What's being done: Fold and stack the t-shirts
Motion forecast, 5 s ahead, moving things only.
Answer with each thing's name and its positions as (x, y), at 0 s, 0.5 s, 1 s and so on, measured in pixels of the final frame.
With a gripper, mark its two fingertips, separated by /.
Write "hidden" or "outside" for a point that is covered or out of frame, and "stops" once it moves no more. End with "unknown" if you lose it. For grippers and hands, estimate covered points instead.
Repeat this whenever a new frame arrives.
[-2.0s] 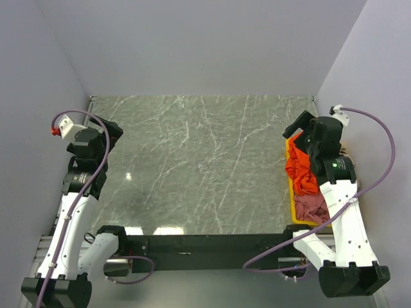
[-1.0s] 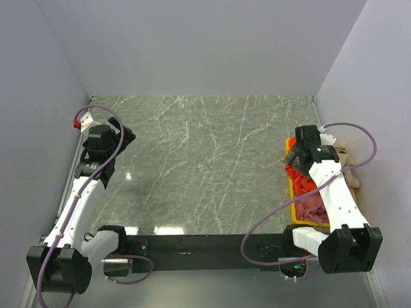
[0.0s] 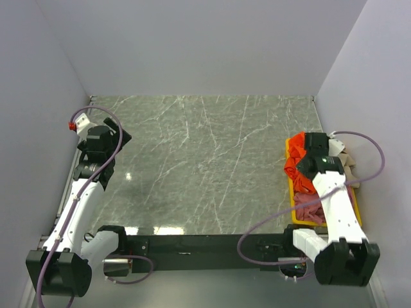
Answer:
orange t-shirt: (306, 164) (315, 132) (298, 92) (180, 79) (178, 138) (191, 160) stops
robot's left gripper: (106, 146)/(124, 131) (106, 146)/(124, 131) (108, 146)/(124, 131) (100, 157)/(112, 136) (93, 169)/(101, 145) (113, 188)/(124, 167) (122, 197)/(132, 180) (130, 186)/(133, 182) (132, 183)/(132, 183) (131, 183)/(131, 183) (130, 180)/(130, 180)
robot's right gripper: (306, 171)/(306, 171) (339, 114)/(339, 114) (295, 37)/(295, 37) (173, 37)/(173, 37) (231, 103)/(232, 103) (246, 137)/(264, 142) (238, 155)/(256, 159) (238, 159)/(257, 163) (233, 182)/(251, 184) (235, 192)/(246, 193) (240, 184)/(240, 184)

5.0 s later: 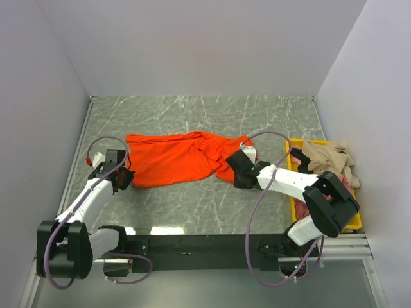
orange t-shirt: (191, 158) (190, 150) (190, 130) (200, 151) (189, 162) (195, 170) (198, 167) (198, 167) (197, 163) (198, 156) (198, 155)
robot's left gripper: (130, 179)/(130, 179) (123, 149)/(123, 149) (83, 100)/(83, 100) (28, 93)/(28, 93) (80, 79)/(80, 79) (117, 124)/(128, 108) (117, 130)/(129, 113) (131, 159)/(143, 143) (134, 156)/(145, 140) (134, 149)/(146, 133) (113, 153)/(125, 134)
robot's right gripper: (240, 183)/(240, 183) (255, 140)/(255, 140) (297, 93)/(297, 93) (389, 80)/(389, 80) (293, 72)/(293, 72) (232, 106)/(249, 107) (237, 118)/(255, 123) (240, 149)/(258, 154) (237, 139)/(253, 145) (242, 118)/(258, 123) (238, 115)/(257, 118)

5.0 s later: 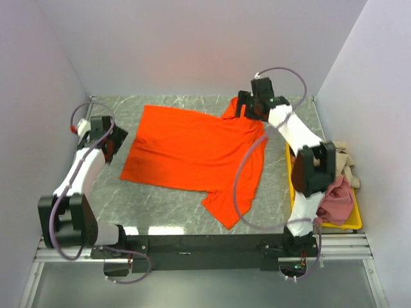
orange t-shirt: (198, 155) (198, 155) (198, 155) (198, 155) (198, 156) (198, 157) (197, 153) (192, 135) (183, 115) (189, 150) (179, 170)
robot's left gripper: (112, 155)/(123, 137) (116, 183)/(125, 168) (123, 175)/(125, 172) (125, 173)/(125, 173) (124, 177)/(124, 177) (123, 178)/(123, 178) (122, 174)/(122, 174) (109, 127)/(109, 127) (63, 75)/(63, 75) (6, 86)/(6, 86) (92, 89)/(92, 89)
robot's right gripper: (236, 116)/(255, 119) (225, 155)/(245, 156) (228, 163)/(247, 163) (218, 185)/(238, 180) (215, 230)/(229, 218) (223, 226)/(228, 223) (238, 206)/(238, 206) (260, 127)/(260, 127) (308, 72)/(308, 72) (360, 74)/(360, 74) (266, 74)/(266, 74)

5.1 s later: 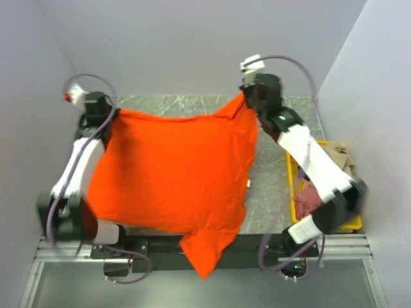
orange t-shirt: (176, 175) (183, 156) (181, 140) (188, 119) (188, 116) (185, 94) (192, 72) (192, 112) (191, 135) (191, 143) (192, 151)
robot's left gripper: (112, 108)/(112, 108) (127, 108)/(127, 108) (117, 97)/(117, 97) (71, 68)/(71, 68) (59, 45)/(59, 45) (103, 29)/(103, 29) (91, 27)/(91, 27) (126, 140)/(126, 140) (120, 156)/(120, 156) (120, 176)/(120, 176) (118, 182)/(118, 182)
robot's right gripper: (250, 90)/(250, 90) (233, 95)/(233, 95) (243, 85)/(243, 85) (294, 68)/(294, 68) (318, 52)/(318, 52) (267, 33)/(267, 33) (289, 31)/(289, 31) (252, 133)/(252, 133) (247, 161)/(247, 161) (239, 209)/(239, 209) (240, 208)/(240, 208)

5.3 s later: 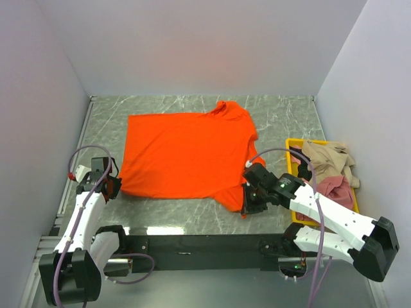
orange t-shirt: (193, 156) (194, 161) (192, 159) (193, 155) (193, 152) (193, 149) stops
robot's left gripper: (117, 188)/(117, 188) (118, 195)/(118, 195) (118, 186)/(118, 186) (121, 173)/(121, 173) (121, 167)/(121, 167) (121, 168)/(121, 168) (121, 167)/(121, 167) (120, 167)/(121, 167) (111, 165)/(118, 145) (119, 167)/(129, 147) (123, 169)/(133, 151)
robot's right gripper: (242, 213)/(242, 213) (249, 224)/(249, 224) (248, 199)/(248, 199) (247, 170)/(247, 170) (247, 158)/(247, 158) (245, 149)/(245, 149) (242, 142)/(242, 142) (239, 138)/(239, 138) (231, 137)/(246, 135) (218, 152)/(233, 152) (214, 156)/(228, 158)

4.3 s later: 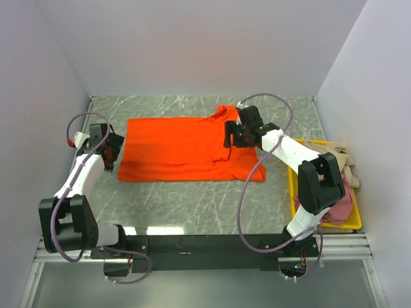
orange t-shirt: (193, 146) (193, 146) (193, 146) (193, 146) (193, 146) (193, 146) (193, 146) (193, 147) (192, 156) (193, 167) (193, 167)
robot's left gripper: (113, 163)/(120, 143) (123, 169)/(133, 150) (122, 171)/(132, 153) (120, 171)/(130, 153) (117, 165)/(127, 147) (115, 167)/(126, 148) (116, 167)/(127, 148) (130, 161)/(142, 144) (129, 180)/(139, 162) (115, 183)/(126, 163) (114, 146)/(125, 130)
robot's right gripper: (225, 145)/(240, 145) (216, 157)/(230, 158) (209, 155)/(223, 157) (202, 131)/(215, 134) (214, 152)/(229, 155) (197, 142)/(211, 144) (203, 143)/(218, 145) (227, 159)/(242, 162) (232, 177)/(247, 181) (232, 171)/(248, 174) (214, 115)/(230, 117)

